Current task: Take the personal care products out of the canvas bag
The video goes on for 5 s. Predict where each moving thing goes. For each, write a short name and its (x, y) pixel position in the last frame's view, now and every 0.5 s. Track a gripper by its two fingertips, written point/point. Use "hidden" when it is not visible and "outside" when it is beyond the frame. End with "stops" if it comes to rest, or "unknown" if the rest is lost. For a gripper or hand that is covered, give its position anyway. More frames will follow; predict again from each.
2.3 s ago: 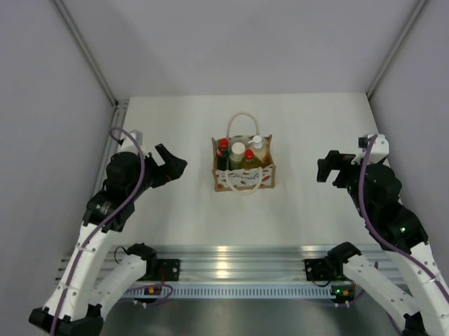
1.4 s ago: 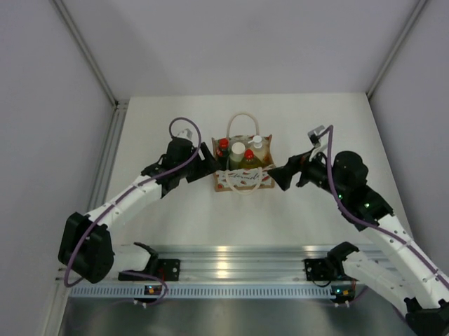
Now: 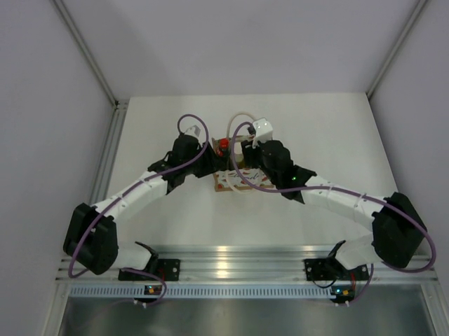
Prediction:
yellow bottle with red cap: (250, 169) (250, 169) (250, 169) (250, 168) (250, 167) (250, 160) (254, 150) (273, 150) (295, 153) (309, 158) (309, 159)
robot's left gripper: (215, 169)/(224, 165) (215, 169)/(225, 165) (215, 169)/(225, 165) (215, 169)/(226, 166) (215, 169)/(226, 166) (212, 170)/(230, 165) (211, 170)/(231, 165) (211, 170)/(231, 164) (210, 169)/(230, 163) (207, 169)/(228, 164) (202, 164)/(223, 161)
robot's right gripper: (243, 150)/(255, 145) (246, 150)/(253, 147) (246, 149)/(253, 147) (246, 149)/(253, 146) (245, 147)/(252, 144) (243, 137)/(250, 134) (244, 125)/(252, 122) (259, 104)/(267, 101) (317, 97)/(326, 97) (312, 135)/(320, 135) (305, 131)/(331, 134)

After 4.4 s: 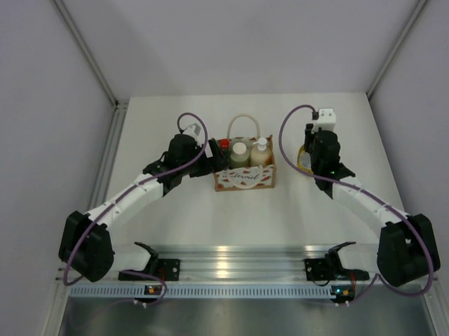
dark green bottle with red cap: (223, 159) (223, 159) (223, 159) (223, 159) (223, 159) (223, 160) (224, 161) (224, 160) (224, 155) (232, 144) (265, 143)
robot's left gripper: (209, 169)/(229, 164) (203, 166)/(224, 163) (194, 161)/(216, 156) (198, 170)/(215, 165) (202, 170)/(218, 165) stops
robot's right gripper: (312, 132)/(319, 132) (306, 133)/(330, 136) (291, 123)/(317, 120) (227, 155)/(242, 141) (218, 146)/(231, 136) (217, 144)/(225, 139) (216, 143)/(222, 139) (215, 144)/(220, 140) (216, 138)/(222, 134) (218, 118)/(225, 114) (257, 98)/(265, 95)

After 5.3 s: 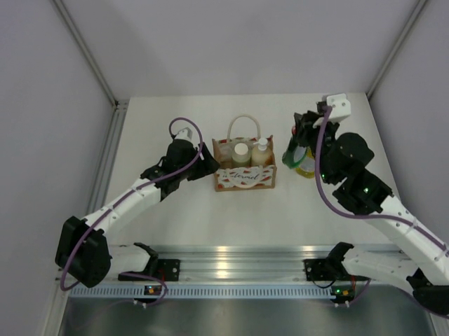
dark green bottle with red cap: (295, 150) (301, 169) (302, 183) (302, 192) stops
robot's right gripper: (297, 112)/(307, 110) (304, 163)/(312, 161) (307, 168)/(315, 168) (298, 151)/(321, 151) (252, 148)/(271, 139) (256, 142)/(273, 131) (255, 154)/(266, 142) (252, 152)/(261, 142) (253, 146)/(258, 142) stops

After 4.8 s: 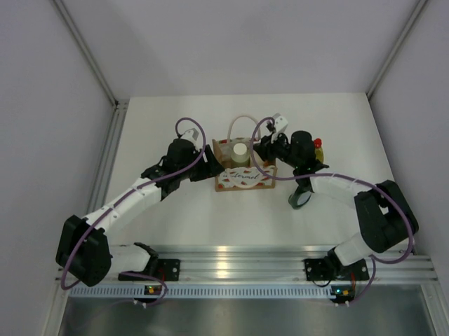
cream pump bottle: (259, 157) (259, 152) (269, 135) (301, 120) (342, 125) (348, 153) (348, 159) stops
robot's right gripper: (252, 144)/(257, 141) (255, 138)/(260, 134) (262, 111)/(268, 107) (293, 86)/(301, 84) (362, 92)/(371, 95) (356, 139)/(364, 142) (355, 133)/(372, 141) (341, 104)/(363, 110) (235, 141)/(254, 131) (230, 156)/(248, 146) (231, 163)/(247, 154)

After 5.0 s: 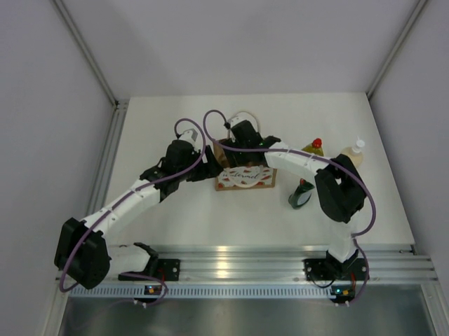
pale green bottle with white cap: hidden hidden (241, 153) (244, 140) (258, 166) (269, 202) (263, 218) (258, 216) stops
robot's left gripper: (204, 172)/(222, 169) (204, 172)/(222, 169) (204, 172)/(222, 169) (203, 173)/(223, 168) (202, 166)/(223, 161) (193, 162)/(214, 156) (182, 172)/(204, 167) (166, 181)/(190, 178) (150, 181)/(177, 178) (126, 183)/(155, 176) (109, 180)/(139, 171)
robot's right gripper: (231, 163)/(246, 155) (232, 162)/(246, 154) (233, 151)/(248, 142) (240, 137)/(257, 127) (254, 163)/(268, 150) (267, 203)/(280, 191) (256, 220)/(269, 208) (250, 217)/(265, 205) (249, 210)/(270, 195) (290, 178)/(319, 173) (336, 174)/(369, 176)

